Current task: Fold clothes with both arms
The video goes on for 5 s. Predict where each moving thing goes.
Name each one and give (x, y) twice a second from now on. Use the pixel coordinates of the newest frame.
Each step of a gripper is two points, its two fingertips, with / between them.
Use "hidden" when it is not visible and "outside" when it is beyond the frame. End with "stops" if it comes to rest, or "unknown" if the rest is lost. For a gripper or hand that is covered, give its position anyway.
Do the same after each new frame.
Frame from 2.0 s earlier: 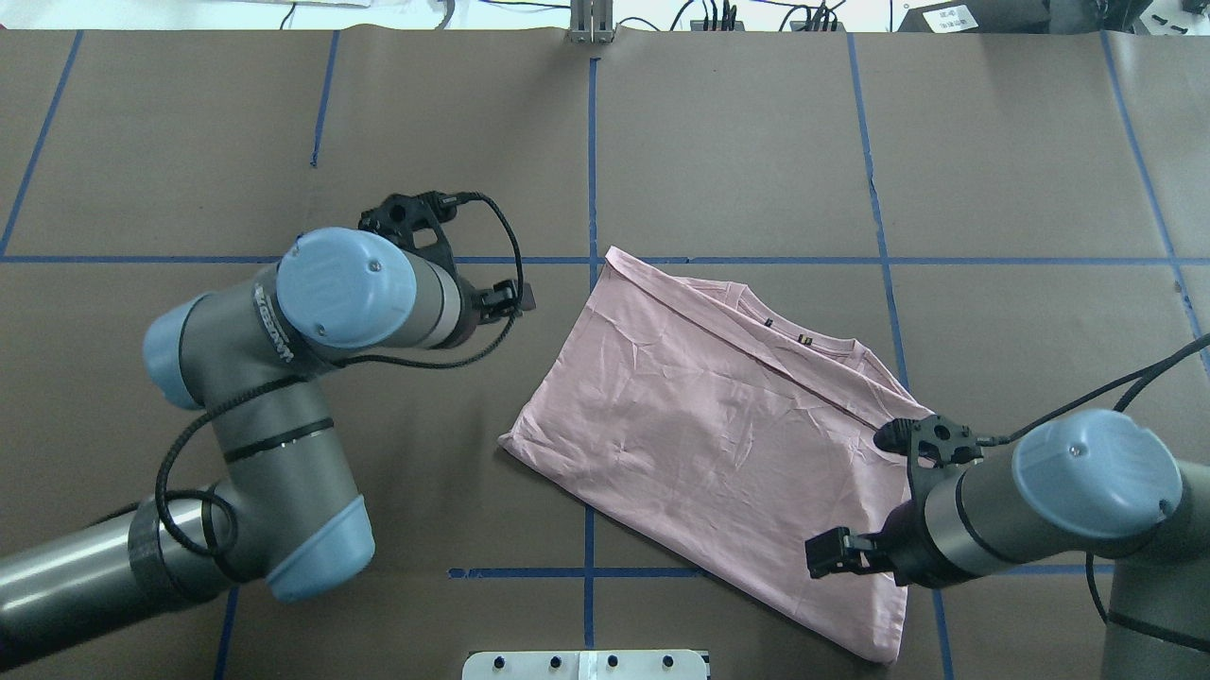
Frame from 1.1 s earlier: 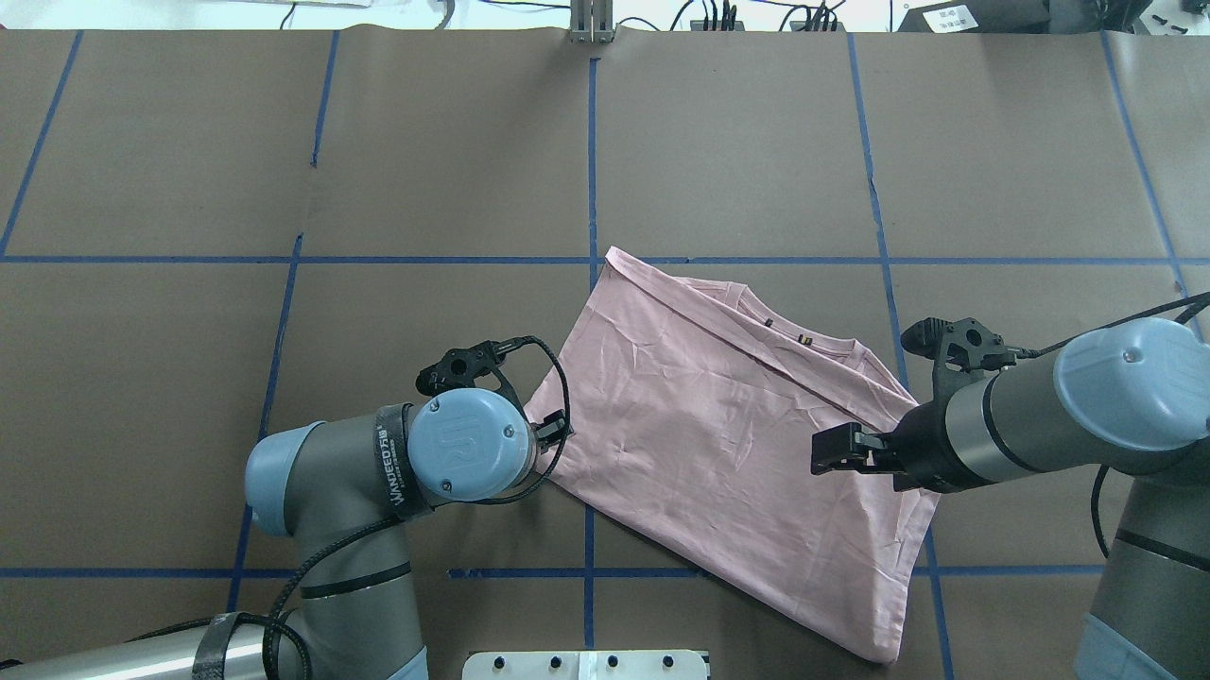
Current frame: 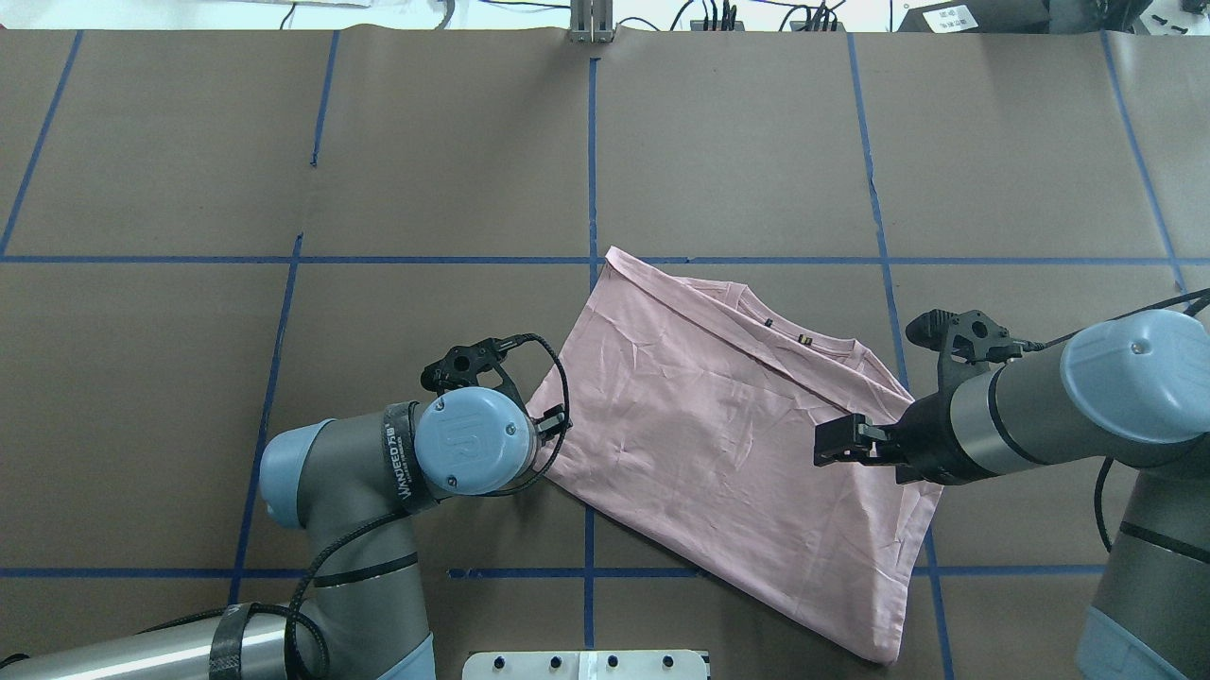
pink shirt: (730, 446) (728, 446) (710, 432) (664, 403) (607, 356) (588, 320) stops
robot's left gripper: (492, 456)/(545, 431) (515, 441)/(522, 437) (500, 388)/(501, 387) (467, 303)/(468, 303) (456, 194)/(457, 194) (483, 143)/(484, 142) (466, 136)/(498, 131) (446, 165)/(509, 150) (407, 252)/(473, 221) (428, 452)/(491, 407) (446, 512)/(505, 466)
robot's right gripper: (818, 457)/(893, 473) (818, 456)/(893, 472) (817, 456)/(892, 472) (816, 455)/(892, 472) (818, 450)/(893, 467) (818, 434)/(893, 452) (815, 414)/(890, 432) (814, 394)/(888, 413) (814, 386)/(888, 406) (810, 382)/(884, 402) (801, 376)/(874, 397)

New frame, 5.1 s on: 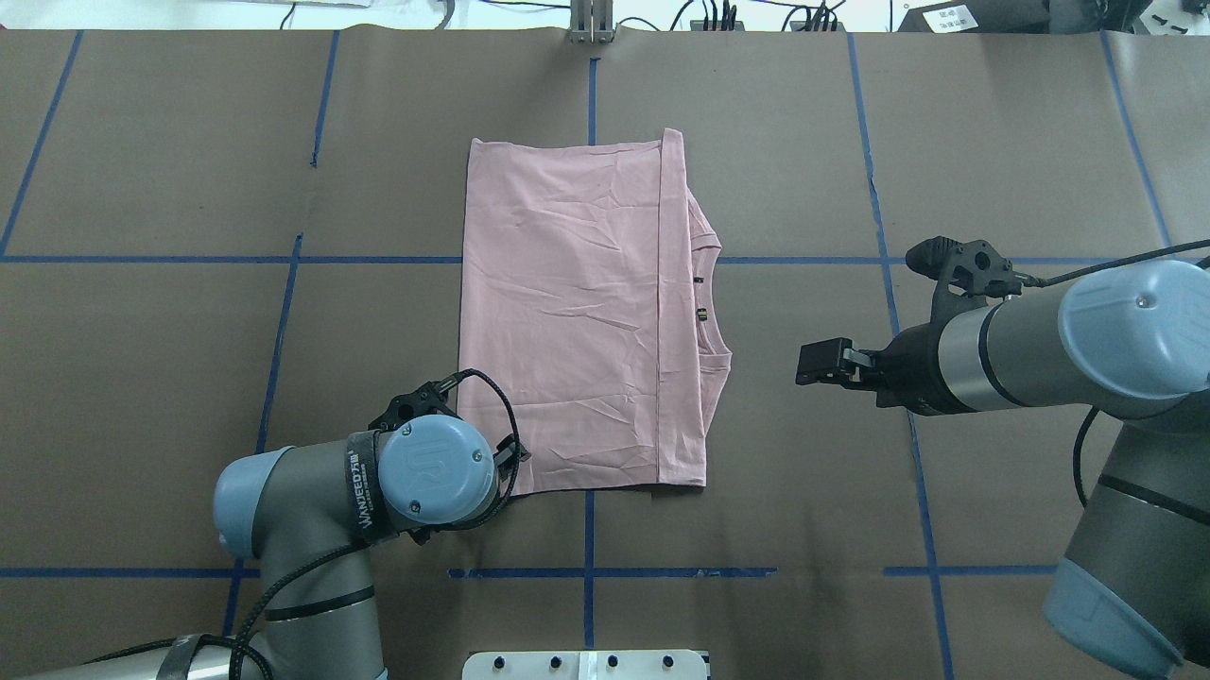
robot's left gripper: (447, 514)/(505, 467) (444, 515)/(500, 470) (459, 505)/(486, 484) (479, 493)/(480, 492) (482, 485)/(483, 485) (473, 479)/(475, 478) (466, 476)/(468, 476) stops
robot's right gripper: (801, 376)/(874, 396) (800, 375)/(874, 395) (801, 374)/(874, 394) (803, 370)/(877, 390) (799, 376)/(871, 396) (729, 414)/(801, 437) (660, 438)/(729, 465) (636, 433)/(702, 463) (639, 434)/(703, 464) (638, 439)/(702, 469) (633, 456)/(697, 484)

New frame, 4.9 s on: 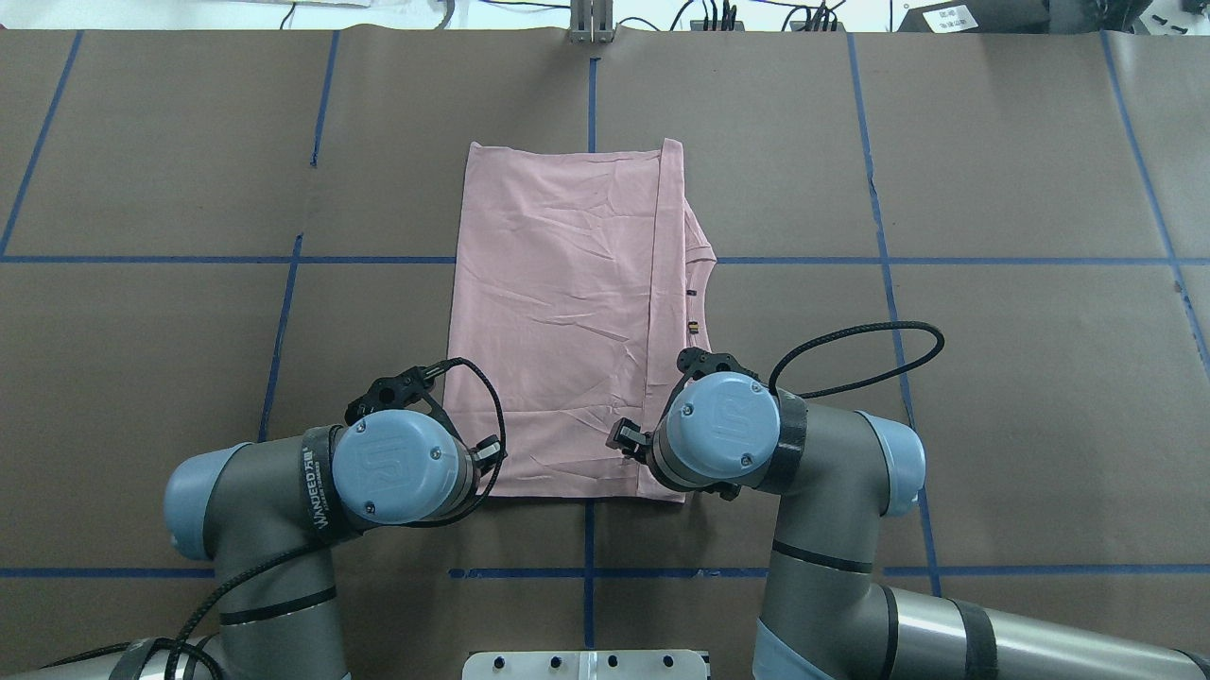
pink shirt: (577, 323) (577, 323) (577, 323) (577, 323) (577, 328) (579, 351) (576, 383) (575, 383) (579, 360) (584, 332) (589, 301)
robot's left gripper: (462, 479)/(464, 478) (464, 480)/(466, 479) (465, 480)/(466, 479) (469, 480)/(470, 480) (471, 481)/(473, 480) (469, 505)/(471, 505) (457, 568)/(459, 567) (450, 509)/(451, 508) (466, 416)/(467, 416) (469, 354)/(470, 353) (464, 217)/(474, 210)
robot's right gripper: (633, 452)/(699, 481) (634, 460)/(694, 486) (647, 468)/(676, 480) (653, 467)/(658, 469) (653, 463)/(658, 465) (672, 482)/(677, 484) (676, 515)/(682, 518) (674, 479)/(679, 481) (663, 406)/(668, 408) (661, 349)/(666, 351) (649, 205)/(657, 210)

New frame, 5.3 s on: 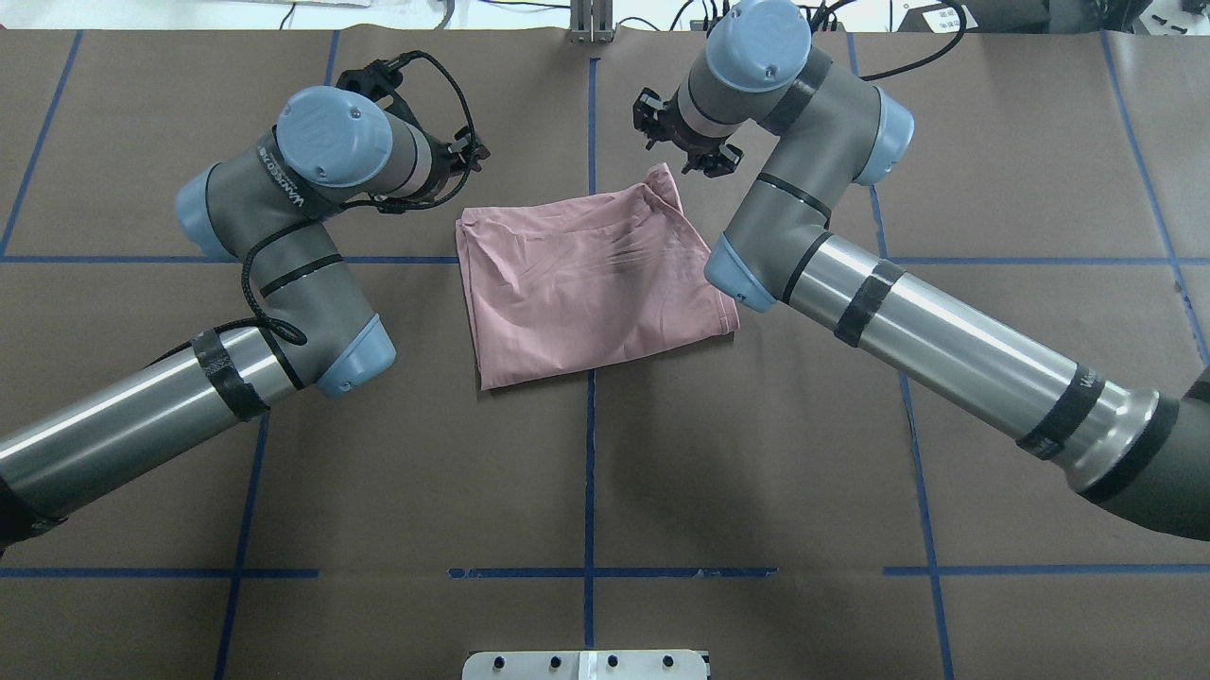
robot's left gripper: (434, 193)/(473, 168) (407, 183)/(464, 148) (264, 150)/(332, 131) (60, 121)/(145, 127) outside outside outside outside outside stops
robot's right gripper: (653, 148)/(683, 169) (666, 101)/(722, 138) (799, 86)/(861, 110) (1008, 158)/(1078, 154) outside outside outside outside outside outside outside

